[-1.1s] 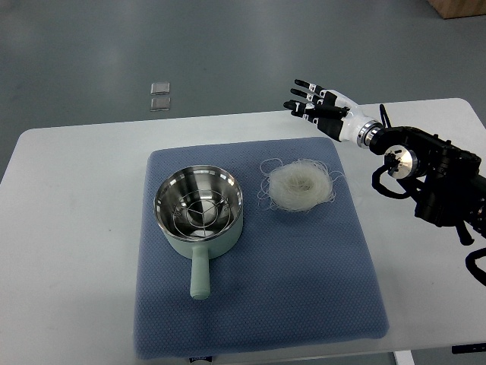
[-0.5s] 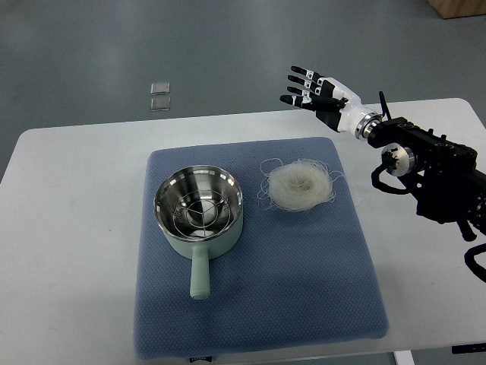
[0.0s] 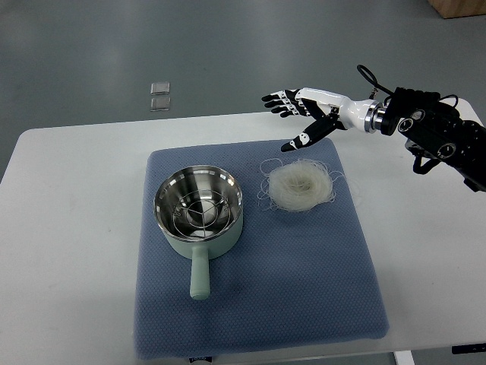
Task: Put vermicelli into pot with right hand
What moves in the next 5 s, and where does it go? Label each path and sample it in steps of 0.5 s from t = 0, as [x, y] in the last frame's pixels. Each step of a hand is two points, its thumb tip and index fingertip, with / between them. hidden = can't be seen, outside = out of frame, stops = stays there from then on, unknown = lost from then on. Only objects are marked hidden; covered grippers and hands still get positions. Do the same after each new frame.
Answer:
white vermicelli bundle: [299, 186] [299, 186] [299, 186] [298, 187] [298, 187] [296, 186] [296, 179] [277, 143] [233, 141] [192, 170] [190, 192]
black and white robot hand: [282, 149]/[272, 111] [308, 182]/[267, 141] [310, 190]/[269, 151] [311, 199]/[271, 160] [312, 208]/[273, 169] [306, 200]/[281, 165] [301, 190]/[286, 156] [281, 152]/[262, 117] [239, 150]/[211, 115] [201, 178]/[164, 144] [202, 195]/[160, 165]

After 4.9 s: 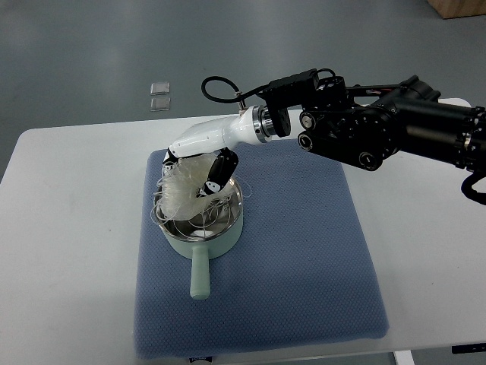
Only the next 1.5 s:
white vermicelli bundle: [191, 188] [188, 208] stops
black and white robot hand: [199, 194]/[163, 164] [211, 201]/[149, 169] [232, 166]/[199, 129] [251, 148]/[244, 105]

